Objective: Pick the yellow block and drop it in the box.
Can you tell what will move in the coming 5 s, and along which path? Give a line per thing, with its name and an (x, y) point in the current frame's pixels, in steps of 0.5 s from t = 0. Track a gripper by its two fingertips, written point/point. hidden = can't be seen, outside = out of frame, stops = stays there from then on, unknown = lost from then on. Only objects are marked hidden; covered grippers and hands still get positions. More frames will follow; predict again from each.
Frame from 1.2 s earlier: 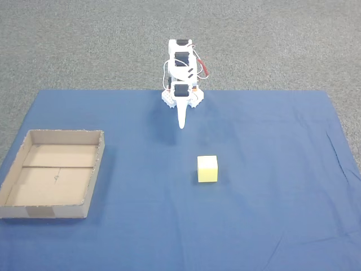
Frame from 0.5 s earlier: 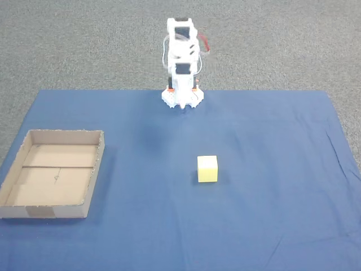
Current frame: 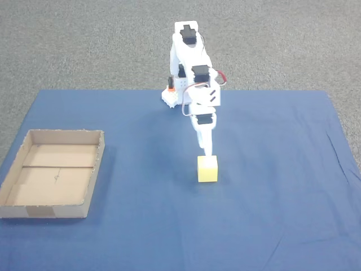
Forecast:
yellow block: (208, 169) (208, 169) (212, 167) (108, 63) (62, 138) (61, 170) stops
white robot gripper: (209, 161)/(202, 147) (205, 174)/(203, 159) (213, 173)/(210, 160) (97, 58)/(112, 62) (55, 131)/(71, 127) (110, 145)/(118, 140) (182, 124)/(182, 121) (185, 128)/(184, 125) (182, 128)/(182, 125) stops

